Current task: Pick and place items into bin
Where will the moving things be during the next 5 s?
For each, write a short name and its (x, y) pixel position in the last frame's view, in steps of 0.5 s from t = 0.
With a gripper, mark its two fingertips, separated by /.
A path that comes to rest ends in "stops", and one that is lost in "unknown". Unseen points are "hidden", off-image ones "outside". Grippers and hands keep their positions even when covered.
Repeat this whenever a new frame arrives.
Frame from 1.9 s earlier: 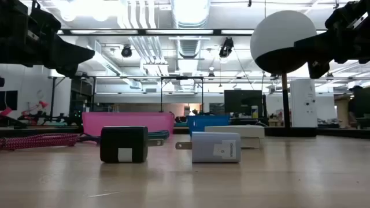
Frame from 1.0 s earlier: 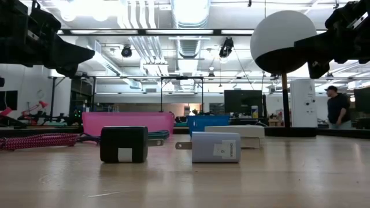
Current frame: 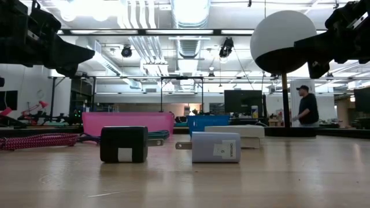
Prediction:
robot's left gripper: (93, 59)/(93, 59) (93, 59)/(93, 59) (93, 59)/(93, 59) (93, 59)/(93, 59) (93, 59)/(93, 59) (94, 31)/(94, 31) (92, 9)/(89, 3) outside (97, 0)/outside (99, 5)/outside (102, 11)/outside
robot's right gripper: (293, 46)/(293, 46) (293, 46)/(293, 46) (293, 46)/(293, 46) (293, 46)/(293, 46) (291, 39)/(291, 39) (287, 44)/(287, 44) (291, 19)/(290, 23) outside outside outside (232, 11)/(228, 27)

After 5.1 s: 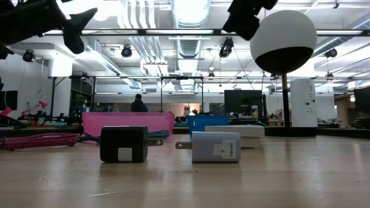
robot's left gripper: (103, 12)/outside (105, 18)/(101, 5) (106, 25)/(103, 12) (108, 29)/(106, 16) (110, 31)/(108, 19) (112, 35)/(111, 23) stops
robot's right gripper: (229, 16)/(224, 31) (224, 45)/(219, 57) (222, 43)/(216, 54) (225, 66)/(220, 75) (218, 88)/(214, 95) (194, 71)/(194, 79) (155, 67)/(161, 75) (204, 100)/(201, 104) (216, 124)/(213, 124) (222, 132)/(218, 130) (224, 136)/(219, 135)

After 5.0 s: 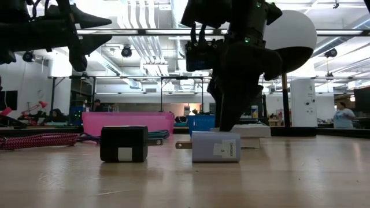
flat white box: (240, 131) (241, 125) (241, 118) (241, 112) (289, 76) (345, 50) (368, 58) hidden hidden hidden hidden
robot's right gripper: (224, 136)/(219, 135) (227, 139)/(225, 139) (227, 138)/(226, 137) (222, 114)/(222, 114) (260, 76)/(259, 77) (325, 48)/(323, 50) outside outside outside outside outside

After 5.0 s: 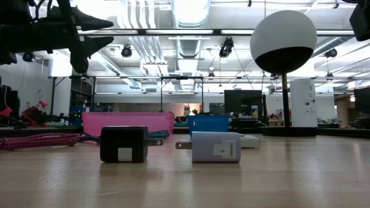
flat white box: (232, 142) (232, 142) (232, 142) (232, 142) (232, 142) (232, 142) (232, 142) (235, 141) (253, 107) (298, 60) (346, 48)
robot's right gripper: outside outside (268, 45)/(277, 54) (238, 76)/(258, 84) (238, 117)/(259, 121) (243, 140)/(262, 142) (243, 146)/(260, 147) (251, 145)/(252, 145) (265, 113)/(265, 113) (318, 60)/(318, 60) outside

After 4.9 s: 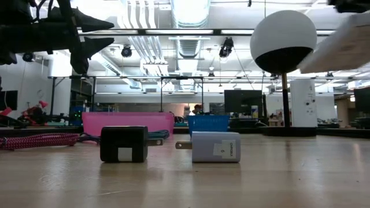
flat white box: (344, 46) (353, 57) (366, 51) hidden hidden hidden hidden hidden hidden hidden hidden
robot's right gripper: outside outside outside outside outside outside outside (361, 64)/(344, 68) outside outside outside/(206, 10)

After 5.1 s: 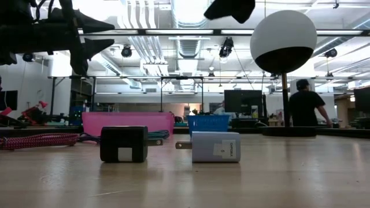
lavender wall charger: (214, 147) (214, 147) (208, 148) (205, 147) (204, 147) (198, 141) (195, 118) (198, 94) (206, 102) (208, 105) hidden
robot's right gripper: outside/(206, 17) (217, 64)/(205, 84) (226, 137)/(213, 139) (210, 132)/(201, 135) (214, 157)/(207, 156) (210, 155)/(207, 154) (199, 113)/(201, 114) (195, 97)/(202, 96) (201, 105)/(211, 106) (201, 106)/(213, 109) (202, 107)/(215, 110)

